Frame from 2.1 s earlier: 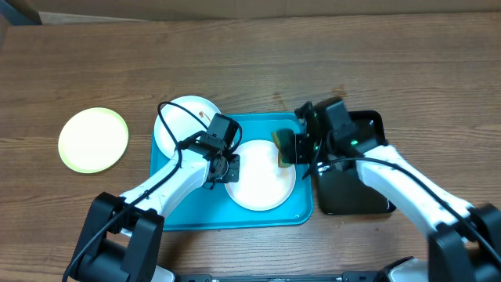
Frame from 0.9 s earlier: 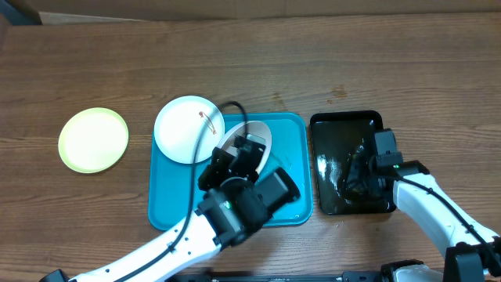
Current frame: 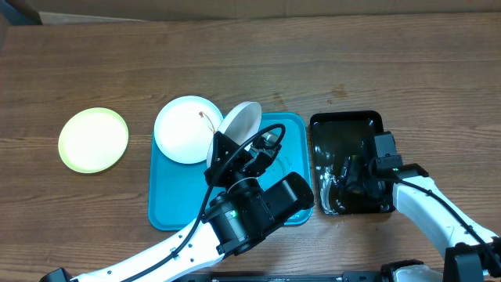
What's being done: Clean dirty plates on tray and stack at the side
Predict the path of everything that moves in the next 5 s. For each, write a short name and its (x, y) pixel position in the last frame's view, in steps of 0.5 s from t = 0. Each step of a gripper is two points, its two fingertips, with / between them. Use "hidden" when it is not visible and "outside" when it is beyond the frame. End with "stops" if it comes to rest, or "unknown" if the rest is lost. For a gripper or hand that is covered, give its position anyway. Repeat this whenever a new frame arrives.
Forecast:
pale pink plate: (234, 137) (225, 134) (212, 131) (140, 130) (88, 134) (92, 139) stops
white plate: (189, 129) (189, 129) (189, 129) (189, 129) (189, 129) (189, 129) (189, 129) (192, 132) (206, 144) (220, 157) (227, 160)
robot's left gripper: (217, 133)/(217, 133) (222, 135)/(222, 135) (211, 134)/(211, 134) (90, 133)/(90, 133) (67, 156)/(67, 156) (88, 152)/(105, 121) (144, 147)/(164, 136) (158, 153)/(173, 145) (172, 150)/(173, 150) (187, 170)/(188, 169) (193, 168)/(201, 166)
robot's right gripper: (342, 174)/(371, 183) (343, 157)/(375, 167) stops

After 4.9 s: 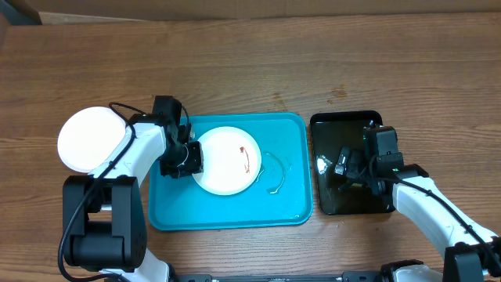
white plate: (226, 161) (228, 159) (229, 159) (229, 159) (229, 159) (229, 159) (229, 159) (229, 159) (231, 158) (233, 159) (241, 162)
green and yellow sponge: (355, 172) (355, 172) (355, 172) (355, 170) (355, 170) (355, 170) (356, 169) (358, 157) (358, 156) (354, 155) (304, 137)
robot's left gripper: (192, 173)/(202, 170) (193, 167)/(198, 166) (198, 165)/(198, 165) (198, 165)/(198, 165) (198, 165)/(198, 165) (198, 165)/(198, 165) (198, 165)/(198, 165) (193, 167)/(206, 164) (199, 163)/(199, 163) (202, 165)/(202, 165) (209, 166)/(209, 165)
robot's right gripper: (342, 157)/(377, 167) (342, 157)/(377, 167) (342, 157)/(376, 167) (350, 177)/(367, 182) (340, 157)/(369, 165) (353, 157)/(358, 158) (358, 170)/(358, 170) (360, 157)/(360, 157) (358, 160)/(358, 160) (357, 156)/(357, 156) (307, 129)/(308, 129)

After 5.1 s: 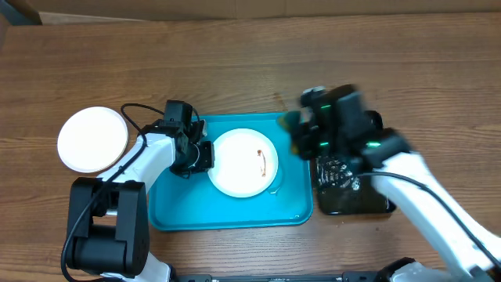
green and yellow sponge: (291, 133) (258, 163) (260, 163) (261, 164) (261, 164) (258, 163) (253, 160) (242, 152) (238, 171) (249, 161) (272, 154)
robot's right gripper: (290, 136)/(290, 136) (260, 152)/(261, 151) (260, 157)/(271, 151) (265, 156)/(268, 155) (266, 155)/(266, 155) (265, 161)/(266, 161) (250, 160)/(250, 160) (245, 154)/(245, 154) (241, 173)/(241, 173) (255, 160)/(255, 160) (267, 150)/(267, 150)

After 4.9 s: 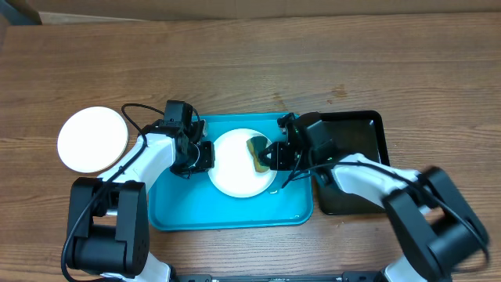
white plate: (243, 163) (239, 166) (225, 157) (226, 141) (217, 132) (212, 131) (201, 130) (170, 130) (109, 131) (89, 136) (92, 139)
green and yellow sponge: (258, 154) (327, 155) (347, 172) (351, 175) (353, 176) stops
robot's left gripper: (211, 166)/(211, 166) (209, 167)/(209, 167) (187, 155)/(187, 155) (197, 144)/(198, 144) (188, 139)/(188, 139) (188, 139)/(189, 139) (190, 140)/(191, 140) (129, 131)/(129, 131) (57, 161)/(57, 161) (55, 170)/(67, 138) (114, 138)/(131, 113)
robot's right gripper: (262, 155)/(262, 155) (332, 155)/(332, 155) (349, 171)/(357, 173) (341, 174)/(369, 181) (348, 178)/(360, 181) (340, 175)/(366, 180) (343, 162)/(362, 166) (335, 160)/(370, 167) stops

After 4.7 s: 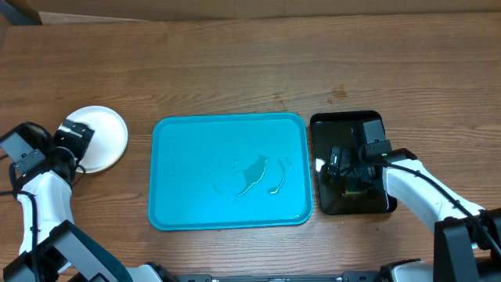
robot's left gripper: (73, 157)/(87, 125) (118, 137)/(137, 112) (106, 142)/(128, 117) stops
robot's right gripper: (335, 160)/(370, 167) (335, 160)/(370, 167) (335, 160)/(370, 167) (348, 129)/(386, 137) (401, 150)/(443, 149) (431, 152)/(476, 151) (398, 148)/(438, 147) (371, 157)/(410, 157) (367, 159)/(409, 155) stops

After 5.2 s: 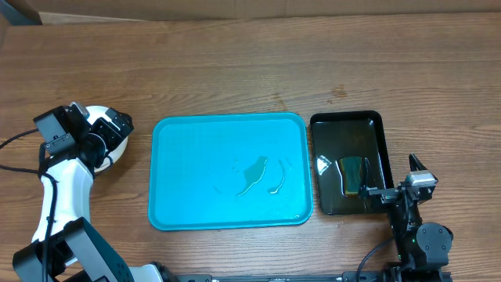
robot's left gripper: (106, 143)/(128, 117) (115, 109)/(147, 92) (128, 120)/(175, 128) (149, 160)/(191, 169) (126, 151)/(173, 163) (146, 166)/(183, 163) stops

